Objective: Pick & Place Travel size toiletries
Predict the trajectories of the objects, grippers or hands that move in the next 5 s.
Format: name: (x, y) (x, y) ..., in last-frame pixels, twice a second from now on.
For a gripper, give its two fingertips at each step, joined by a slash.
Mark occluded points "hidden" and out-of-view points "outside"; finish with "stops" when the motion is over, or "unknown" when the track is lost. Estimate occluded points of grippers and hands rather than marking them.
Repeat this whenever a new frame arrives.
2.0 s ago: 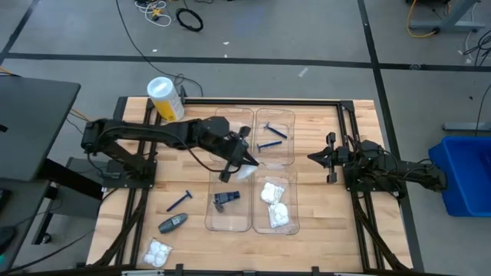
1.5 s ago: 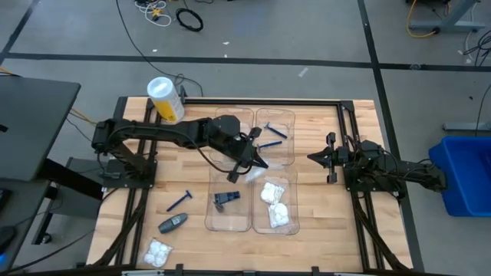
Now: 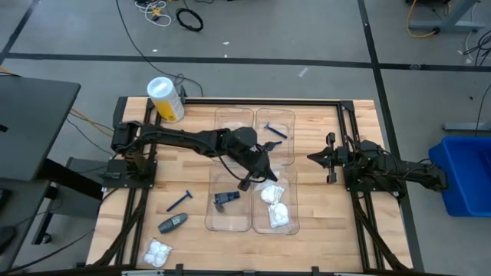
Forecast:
bag of cotton balls: (268, 183) (270, 188) (273, 193) (278, 198) stops
robot's left gripper: (276, 180)/(276, 181) (279, 188)/(279, 188) (280, 186)/(278, 189) (282, 183)/(276, 192) (281, 184)/(277, 191) (279, 187)/(279, 188) (276, 184)/(276, 184) (273, 181)/(273, 181) (260, 172)/(260, 172) (245, 169)/(245, 169) (226, 169)/(226, 169)

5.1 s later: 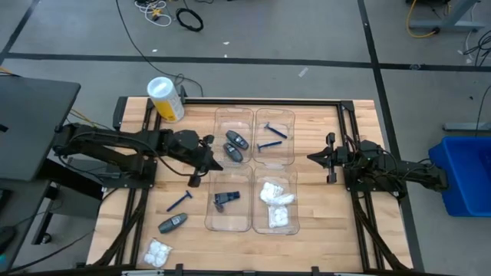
robot's left gripper: (223, 169)/(223, 169) (211, 169)/(211, 169) (201, 173)/(201, 173) (191, 185)/(191, 185) (185, 194)/(185, 194) (185, 194)/(185, 195) (185, 196)/(185, 196) (182, 199)/(184, 201) (178, 195)/(182, 204) stops

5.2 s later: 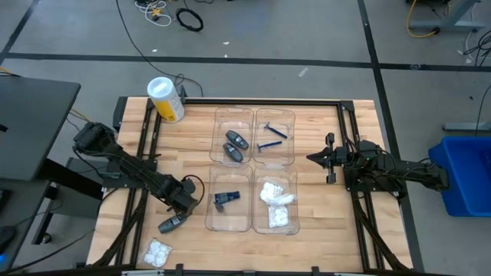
blue disposable razor: (180, 201) (180, 201) (180, 201) (180, 202) (183, 205) (189, 199) (191, 194) (198, 190) (207, 174) (214, 156) (216, 147)
robot's left gripper: (179, 198)/(183, 205) (181, 200)/(183, 204) (181, 201)/(182, 203) (181, 202)/(182, 205) (187, 206)/(188, 208) (191, 199)/(192, 201) (194, 194)/(194, 196) (203, 190)/(203, 193) (213, 174)/(213, 177) (220, 154)/(220, 156) (221, 147)/(222, 149)

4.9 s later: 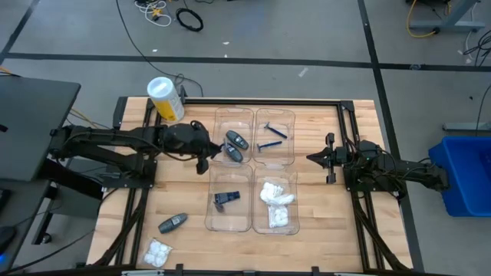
blue disposable razor: (216, 150) (219, 136) (226, 129) (235, 121) (239, 120) (248, 121) (251, 120) (256, 123) (266, 127) (267, 127) (269, 120)
robot's left gripper: (221, 148)/(221, 151) (225, 136)/(225, 138) (227, 135)/(227, 137) (240, 121)/(241, 123) (243, 120)/(243, 122) (255, 123)/(255, 125) (257, 118)/(258, 121) (262, 122)/(262, 124) (268, 126)/(268, 129) (269, 127)/(269, 129) (270, 118)/(270, 120)

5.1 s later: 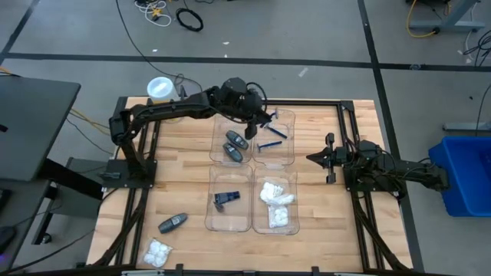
blue disposable razor: (269, 119) (271, 130) (272, 134) (276, 141) (284, 153) stops
robot's left gripper: (270, 118)/(271, 120) (275, 128)/(275, 130) (272, 135)/(273, 137) (271, 132)/(273, 137) (269, 132)/(272, 139) (267, 130)/(269, 137) (261, 135)/(261, 139) (246, 133)/(246, 135) (229, 138)/(229, 138) (214, 146)/(214, 146) (202, 167)/(201, 168)

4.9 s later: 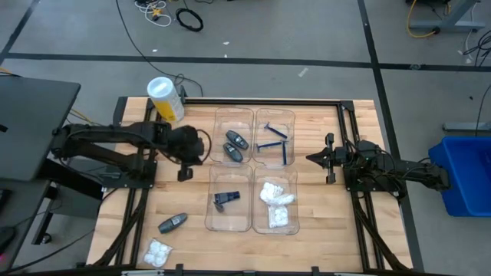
robot's left gripper: (202, 164)/(202, 164) (197, 184)/(197, 185) (185, 204)/(185, 205) (176, 214)/(176, 214) (176, 224)/(176, 225) (174, 221)/(174, 222) (174, 220)/(175, 223) (170, 214)/(173, 225) (165, 212)/(171, 229) (165, 218)/(171, 234) (163, 219)/(169, 234)

